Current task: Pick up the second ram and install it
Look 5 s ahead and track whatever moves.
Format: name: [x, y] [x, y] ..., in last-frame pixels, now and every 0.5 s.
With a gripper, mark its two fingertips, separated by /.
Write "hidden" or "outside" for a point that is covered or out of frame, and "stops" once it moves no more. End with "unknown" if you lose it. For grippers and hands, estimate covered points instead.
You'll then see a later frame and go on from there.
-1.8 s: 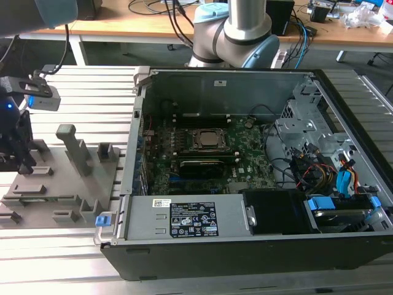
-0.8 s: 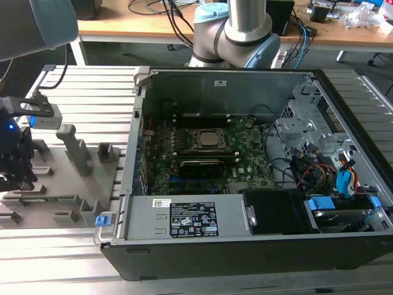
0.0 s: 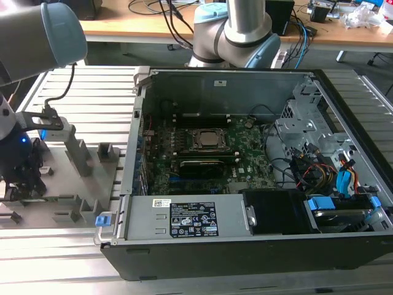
green RAM stick: [39, 199] [39, 199] [39, 199] [40, 199] [40, 199] [40, 199] [39, 198] [37, 195] [35, 192] [33, 189] [30, 186]
black robot gripper: [36, 199]/[40, 190] [39, 202]/[42, 193] [40, 203]/[42, 196] [41, 202]/[42, 197] [41, 202]/[41, 198] [41, 202]/[41, 199] [40, 201]/[40, 198] [37, 198]/[38, 195] [35, 196]/[36, 192] [32, 193]/[33, 189] [30, 190]/[31, 186]

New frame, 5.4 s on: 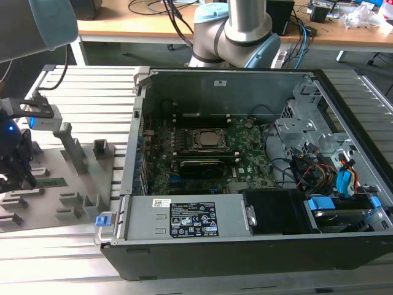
green RAM stick: [28, 184] [25, 180] [22, 176] [20, 172] [17, 168] [15, 164] [12, 160] [10, 156] [7, 151] [6, 145] [6, 139]
black robot gripper: [28, 187]/[29, 184] [25, 184]/[26, 180] [21, 180]/[23, 177] [18, 177]/[20, 173] [15, 173]/[17, 169] [12, 169]/[14, 165] [8, 165]/[10, 161] [5, 161]/[7, 158] [2, 157]/[4, 153] outside outside

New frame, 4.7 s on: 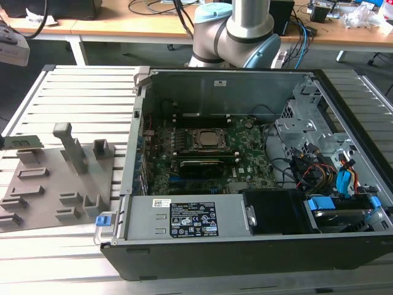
green RAM stick: [6, 143] [5, 137] [5, 131] [4, 125] [3, 120] [3, 118] [4, 117] [15, 116] [33, 116] [50, 116] [75, 115]
black robot gripper: outside outside outside outside outside outside outside outside outside [56, 120]/[58, 116] [77, 119]/[78, 115]

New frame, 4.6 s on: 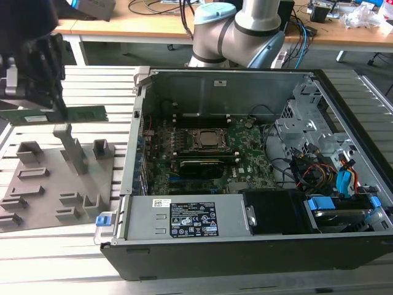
green RAM stick: [53, 116] [80, 115] [107, 113] [128, 113] [147, 112] [169, 111] [190, 110] [203, 106] [214, 99] stops
black robot gripper: [56, 120]/[58, 116] [82, 119]/[83, 115] [108, 118]/[109, 114] [129, 117]/[130, 114] [148, 116]/[149, 113] [171, 115]/[172, 111] [193, 113]/[193, 110] [206, 110]/[206, 106] [216, 103]/[216, 99] stops

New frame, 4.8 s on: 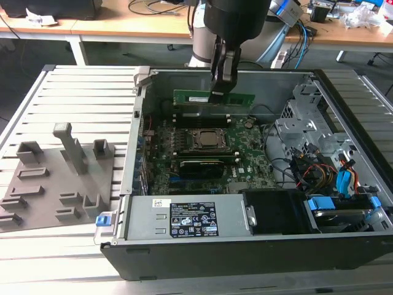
green RAM stick: [214, 99] [214, 102] [214, 106] [214, 109] [214, 112] [214, 113] [213, 114] [213, 118] [212, 121] [212, 124] [211, 127]
black robot gripper: [216, 103]/[216, 99] [216, 106]/[216, 102] [216, 109]/[216, 106] [216, 112]/[216, 109] [216, 115]/[216, 112] [216, 116]/[216, 113] [215, 117]/[216, 114] [215, 120]/[215, 117] [215, 124]/[215, 120] [214, 127]/[214, 124] [214, 130]/[214, 126]

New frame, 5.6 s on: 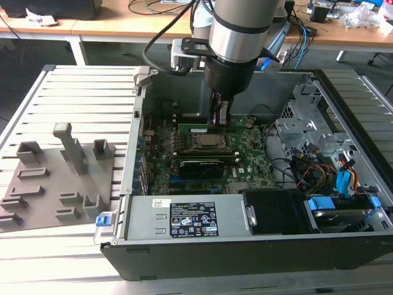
green RAM stick: [211, 130] [210, 132] [210, 132] [210, 134] [209, 136] stops
black robot gripper: [213, 132]/[213, 129] [212, 134]/[212, 131] [212, 135]/[212, 132] [212, 137]/[212, 134] [212, 139]/[212, 136] stops

